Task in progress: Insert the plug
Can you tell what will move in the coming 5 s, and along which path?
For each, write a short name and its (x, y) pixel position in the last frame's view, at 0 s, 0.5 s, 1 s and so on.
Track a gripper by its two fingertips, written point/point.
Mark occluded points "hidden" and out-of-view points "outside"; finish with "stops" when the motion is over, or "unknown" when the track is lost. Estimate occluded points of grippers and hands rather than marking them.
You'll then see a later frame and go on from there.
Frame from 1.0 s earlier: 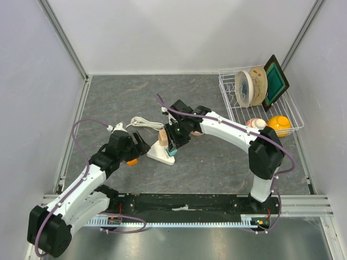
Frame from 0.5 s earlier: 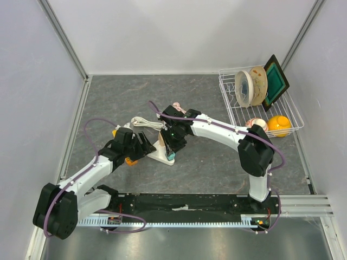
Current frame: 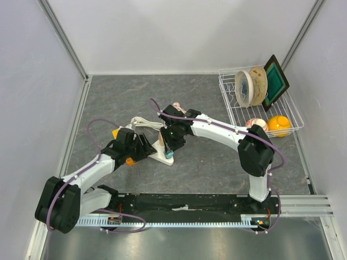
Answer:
teal plug: (169, 153) (169, 153) (170, 154) (168, 153) (169, 154) (171, 154) (176, 153) stops
white triangular power strip: (161, 153) (161, 152) (161, 152) (160, 152) (160, 152) (163, 151) (169, 150) stops
tan cube adapter: (165, 138) (166, 138) (166, 138) (166, 137) (166, 137) (167, 136) (174, 136) (176, 136) (177, 137) stops
robot's left gripper: (147, 156)/(156, 151) (148, 156)/(156, 151) (148, 156)/(156, 151) (149, 156)/(157, 151) (144, 154)/(156, 146) (150, 153)/(157, 148) (158, 153)/(164, 149) (160, 154)/(165, 149) (160, 154)/(165, 149) (162, 155)/(166, 151) (145, 133)/(157, 124)
robot's right gripper: (167, 153)/(171, 151) (167, 153)/(171, 152) (168, 153)/(173, 152) (166, 153)/(171, 152) (167, 154)/(172, 153) (169, 153)/(174, 152) (175, 153)/(180, 151) (176, 154)/(181, 153) (176, 154)/(180, 153) (168, 144)/(185, 140) (205, 100)/(225, 101)

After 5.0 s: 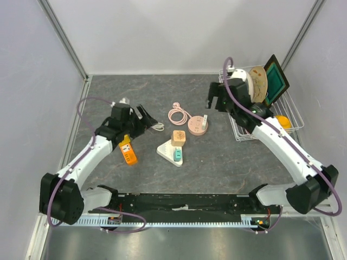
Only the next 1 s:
robot's left gripper: (144, 131)/(156, 122) (97, 114)/(116, 106) (51, 132)/(71, 123)
robot's right gripper: (208, 99)/(228, 101) (258, 94)/(282, 102) (285, 105)/(310, 116)

